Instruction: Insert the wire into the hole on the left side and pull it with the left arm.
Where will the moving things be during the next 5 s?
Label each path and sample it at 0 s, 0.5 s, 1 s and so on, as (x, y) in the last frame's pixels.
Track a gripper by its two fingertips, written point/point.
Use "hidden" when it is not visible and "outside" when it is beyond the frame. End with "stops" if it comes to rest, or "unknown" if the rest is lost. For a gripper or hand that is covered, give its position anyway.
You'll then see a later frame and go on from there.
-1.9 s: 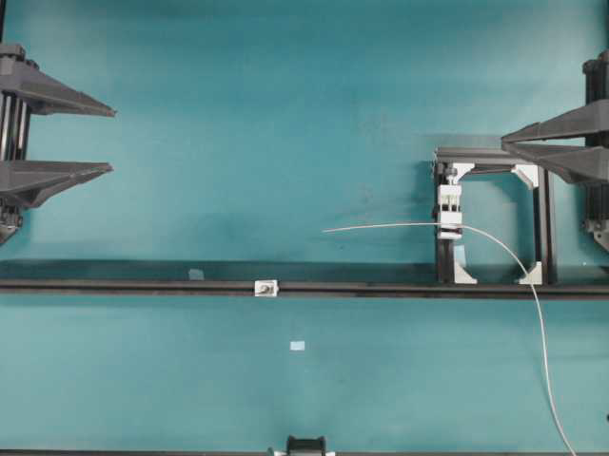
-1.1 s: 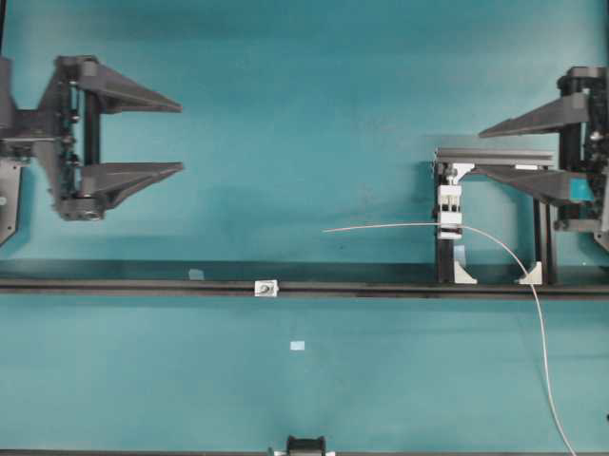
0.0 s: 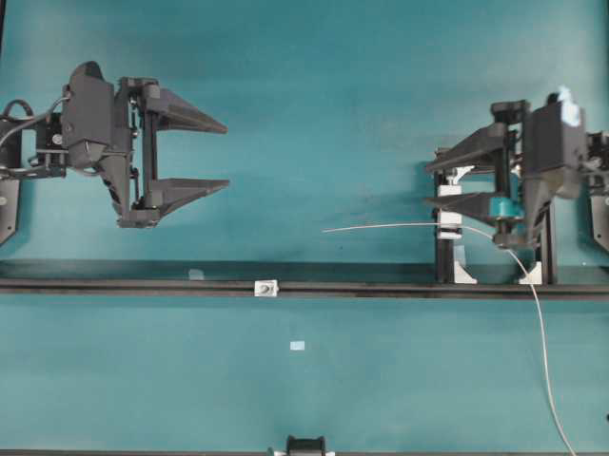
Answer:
thin white wire: (514, 256) (514, 256) (514, 256) (514, 256) (514, 256) (512, 256) (505, 259) (480, 266) (498, 265) (490, 295) (468, 310)
robot's left gripper: (227, 134)/(229, 190) (223, 137)/(226, 192) (227, 141)/(230, 195) (227, 138)/(231, 192) (227, 138)/(231, 192) (227, 135)/(231, 188) (227, 132)/(231, 185) (226, 129)/(231, 183) (228, 145)/(232, 198) (231, 196)/(227, 248) (230, 232)/(220, 284)
robot's right gripper: (434, 206)/(436, 167) (403, 224)/(407, 188) (383, 234)/(387, 199) (369, 236)/(373, 202) (369, 232)/(373, 207) (371, 221)/(371, 220) (372, 218)/(372, 217) (391, 205)/(391, 204) (404, 207)/(404, 206) (395, 248)/(395, 248) (371, 287)/(371, 287)

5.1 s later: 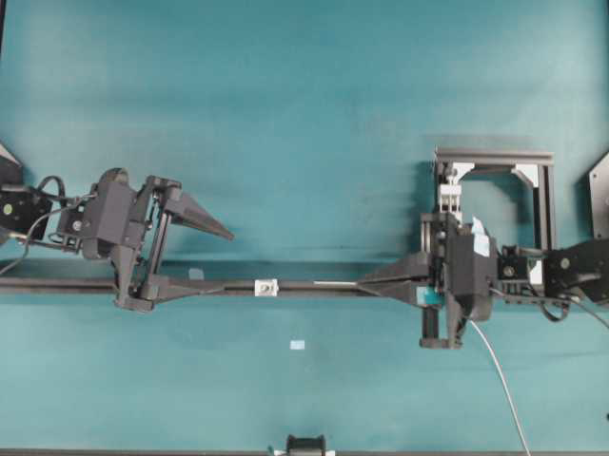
thin white wire: (463, 313) (461, 314) (460, 315) (457, 319) (456, 321) (453, 323) (445, 324) (438, 325) (434, 325) (429, 325) (422, 325)
robot's left gripper: (230, 239)/(220, 290) (243, 256)/(231, 306) stops
robot's right gripper: (368, 288)/(368, 287) (362, 284)/(362, 283) (361, 283)/(361, 283) (356, 288)/(356, 288) (355, 290)/(355, 289) (348, 293)/(348, 292) (341, 292)/(341, 291) (333, 289)/(333, 288) (329, 289)/(329, 289) (324, 288)/(324, 288) (313, 290)/(313, 289)

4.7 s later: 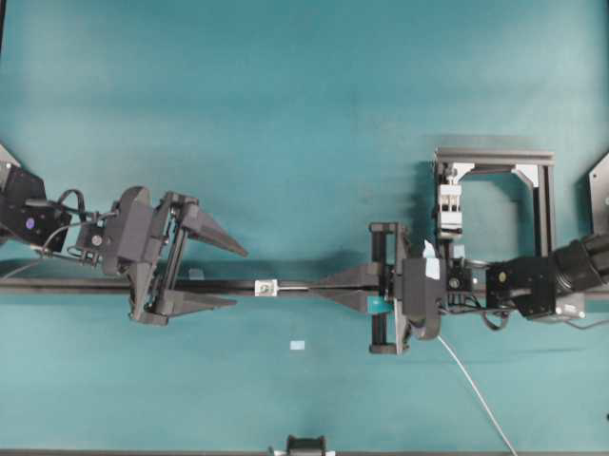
thin white wire: (426, 325) (419, 326) (412, 326) (406, 326) (403, 327) (403, 327) (403, 327) (399, 327) (380, 330) (363, 330) (370, 334)
robot's left gripper: (244, 258)/(233, 306) (247, 259)/(236, 307) (247, 259)/(236, 308) (246, 260)/(235, 308) (245, 273)/(240, 297) (247, 276)/(243, 300) (244, 287)/(244, 288) (243, 289)/(243, 289) (235, 286)/(235, 286) (192, 286)/(192, 286) (146, 280)/(146, 280)
robot's right gripper: (319, 290)/(319, 289) (309, 288)/(309, 288) (301, 286)/(301, 286) (289, 288)/(289, 287) (288, 287)/(288, 286) (288, 287)/(288, 286) (289, 287)/(289, 286) (290, 288)/(290, 288) (289, 308)/(292, 261) (298, 306)/(300, 259) (299, 306)/(301, 259)

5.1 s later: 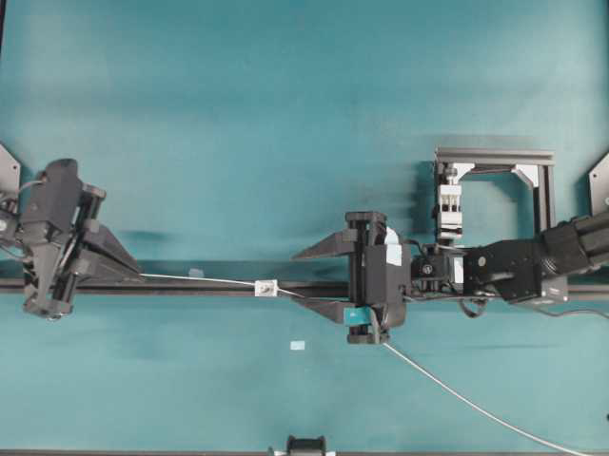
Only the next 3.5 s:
robot's left gripper: (141, 279)/(141, 279) (141, 275)/(141, 275) (151, 238)/(144, 282) (161, 205)/(154, 263) (167, 190)/(160, 250) stops
robot's right gripper: (299, 306)/(301, 258) (299, 306)/(301, 259) (299, 306)/(301, 259) (305, 282)/(309, 235) (308, 264)/(313, 215) (309, 252)/(315, 203) stops

